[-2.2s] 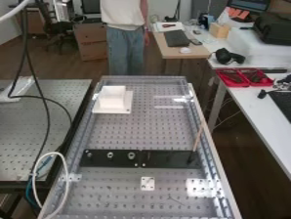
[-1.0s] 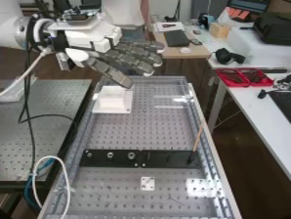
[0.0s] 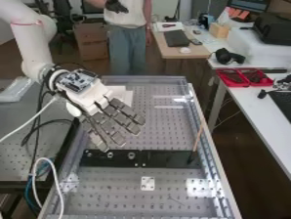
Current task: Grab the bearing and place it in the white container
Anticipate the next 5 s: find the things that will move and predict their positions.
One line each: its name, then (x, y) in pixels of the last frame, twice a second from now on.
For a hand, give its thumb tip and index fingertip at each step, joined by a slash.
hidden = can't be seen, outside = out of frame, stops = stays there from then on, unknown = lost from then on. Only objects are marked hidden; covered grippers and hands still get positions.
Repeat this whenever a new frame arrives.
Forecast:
five-fingered robot hand: (113, 125)/(143, 122) (120, 134)/(140, 135) (124, 141)/(137, 144) (122, 149)/(134, 155) (124, 152)/(134, 156) (128, 154)/(136, 155) stops
human hand in black glove on the left: (121, 10)/(128, 12) (126, 15)/(132, 18) (128, 20)/(133, 24) (128, 23)/(131, 27) (128, 24)/(131, 28) stops

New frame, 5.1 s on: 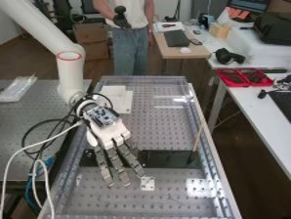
five-fingered robot hand: (128, 155)/(136, 156) (128, 155)/(136, 156) (129, 155)/(136, 156) (129, 155)/(136, 156) (129, 155)/(136, 156) (129, 155)/(136, 156) (130, 152)/(137, 152) (133, 146)/(140, 146) (135, 141)/(143, 140) (140, 113)/(148, 111) (135, 90)/(145, 88)
human hand in black glove on the left: (129, 25)/(130, 28) (129, 25)/(130, 28) (129, 25)/(130, 28) (129, 26)/(130, 28) (129, 26)/(130, 28) (129, 26)/(130, 29) (130, 24)/(131, 26) (132, 20)/(133, 22) (133, 15)/(134, 17) (133, 5)/(134, 7) outside
bare human hand on the right: (150, 44)/(150, 48) (150, 44)/(150, 48) (150, 45)/(150, 49) (150, 45)/(150, 49) (150, 44)/(150, 48) (150, 44)/(150, 48) (150, 44)/(150, 48) (150, 45)/(150, 49) (150, 45)/(150, 49) (148, 44)/(148, 48) (139, 45)/(141, 49)

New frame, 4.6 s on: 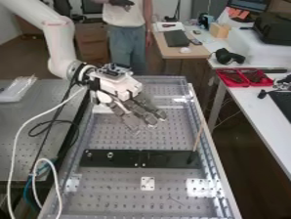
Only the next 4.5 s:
five-fingered robot hand: (141, 105)/(150, 103) (134, 86)/(143, 84) (134, 81)/(146, 78) (133, 76)/(149, 73) (133, 72)/(152, 67) (133, 67)/(154, 62) (133, 63)/(157, 56) (133, 58)/(160, 50) (133, 53)/(163, 45) (133, 49)/(165, 39)
bare human hand on the right: (147, 44)/(148, 47) (137, 46)/(140, 50) (138, 43)/(141, 48) (139, 41)/(142, 46) (139, 39)/(143, 43) (140, 37)/(144, 41) (141, 35)/(145, 39) (142, 33)/(146, 37) (142, 31)/(147, 35) (143, 29)/(148, 33)

